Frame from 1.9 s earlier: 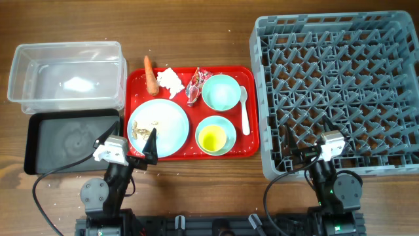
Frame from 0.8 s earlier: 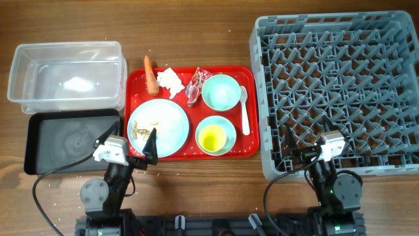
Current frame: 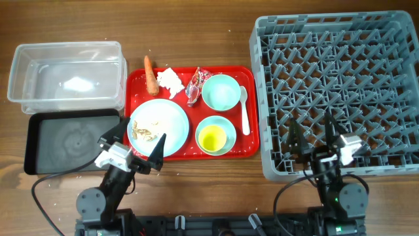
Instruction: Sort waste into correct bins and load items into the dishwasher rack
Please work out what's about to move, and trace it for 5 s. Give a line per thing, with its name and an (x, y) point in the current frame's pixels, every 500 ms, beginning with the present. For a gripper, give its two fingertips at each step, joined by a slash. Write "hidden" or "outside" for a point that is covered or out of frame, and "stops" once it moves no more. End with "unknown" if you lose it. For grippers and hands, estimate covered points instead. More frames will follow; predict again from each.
yellow cup: (212, 138) (213, 139) (213, 139) (211, 138) (208, 123) (208, 69) (231, 79) (269, 91) (288, 107) (282, 120) (282, 119)
left gripper: (128, 118)/(165, 134) (111, 77)/(147, 79) (194, 105)/(194, 119) (200, 121)/(195, 127) (202, 121)/(194, 123) (191, 76)/(189, 80) (201, 77)/(198, 85) (187, 68)/(173, 82) (179, 62)/(158, 80) (159, 61)/(151, 79) (110, 59)/(128, 79)
right gripper: (292, 118)/(328, 111) (295, 92)/(335, 85) (278, 85)/(288, 76) (278, 85)/(288, 76) (272, 84)/(284, 75) (247, 81)/(263, 69) (235, 92)/(245, 65) (268, 99)/(278, 78) (284, 107)/(295, 95) (260, 105)/(269, 97) (233, 93)/(237, 85)

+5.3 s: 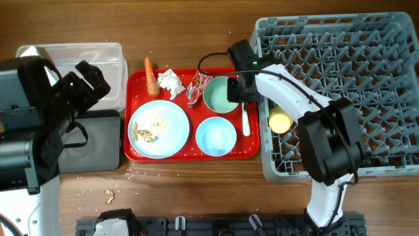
mint green bowl: (221, 94) (258, 56) (297, 59) (336, 62) (328, 68) (321, 73) (321, 73) (321, 73) (319, 73) (316, 74) (312, 74)
light blue bowl: (216, 136) (216, 136) (216, 136) (216, 136) (216, 136) (216, 136) (218, 134) (218, 128) (270, 108) (334, 84) (383, 65)
right gripper: (232, 96)/(241, 96) (270, 64)/(275, 64) (304, 64)/(309, 62) (339, 64)/(344, 60) (279, 101)/(287, 99) (231, 135)/(240, 134) (233, 133)/(239, 133) (232, 128)/(237, 128) (280, 109)/(285, 107) (341, 87)/(345, 83) (386, 70)/(390, 63)

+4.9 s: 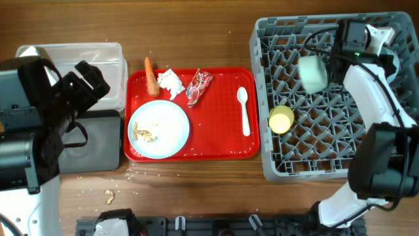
light blue bowl: (386, 65) (373, 66) (360, 78) (348, 90) (348, 90) (348, 90) (348, 90) hidden (348, 90) stops
right gripper: (389, 69)/(393, 64) (376, 73)/(380, 63) (303, 91)/(314, 85) (230, 109)/(249, 107) (235, 109)/(241, 108) (248, 93)/(252, 91) (267, 82)/(276, 78) (286, 105)/(319, 101) (276, 118)/(312, 114) (273, 127)/(310, 117) (272, 129)/(309, 118)

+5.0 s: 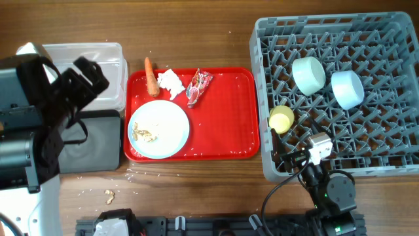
crumpled white napkin: (171, 83) (171, 83) (172, 84) (149, 63) (97, 75) hidden (96, 75) stops
red snack wrapper: (198, 87) (198, 87) (198, 87) (198, 87) (198, 87) (198, 87) (198, 87) (167, 88) (114, 91) (86, 92) (86, 92)
left gripper: (81, 58)/(107, 85) (120, 51)/(139, 64) (160, 82)/(173, 86) (142, 67)/(150, 67) (94, 77)/(113, 69) (140, 76)/(161, 69) (186, 95)/(200, 96) (171, 90)/(181, 88) (135, 81)/(150, 72) (143, 83)/(159, 83) (145, 84)/(160, 86)

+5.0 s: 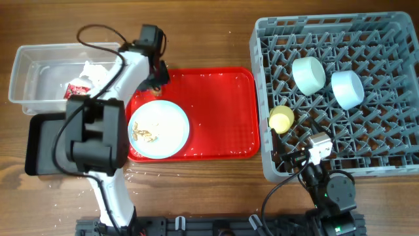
orange carrot: (153, 77) (153, 77) (153, 77) (118, 97) (81, 147) (86, 160) stops
light blue plate: (158, 129) (158, 129) (158, 129) (158, 129) (158, 129) (158, 129) (157, 130) (143, 133) (115, 136) (103, 129) (99, 115)
rice and food scraps: (148, 130) (148, 130) (148, 130) (148, 130) (148, 130) (148, 130) (146, 131) (133, 136) (108, 146) (100, 142) (92, 142)
left gripper: (145, 84)/(160, 86) (130, 73)/(144, 75) (148, 87)/(158, 87) (117, 105)/(125, 101) (83, 147)/(93, 131) (126, 145)/(134, 126) (188, 137)/(182, 133) (168, 133)/(163, 130) (123, 125)/(119, 123) (108, 118)/(106, 115) (93, 114)/(93, 110)

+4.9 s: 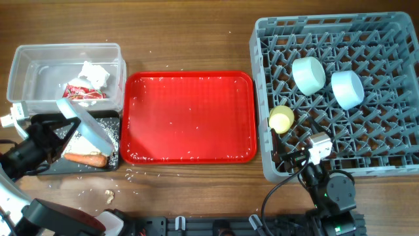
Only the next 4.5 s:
light blue plate: (85, 127) (154, 68) (271, 51) (269, 58) (267, 62) stops
left gripper: (78, 123)/(79, 119) (155, 77)/(153, 74) (272, 45)/(272, 41) (227, 70)/(230, 56) (174, 90)/(189, 74) (111, 102)/(147, 97) (98, 124)/(136, 119) (101, 129)/(137, 124) stops

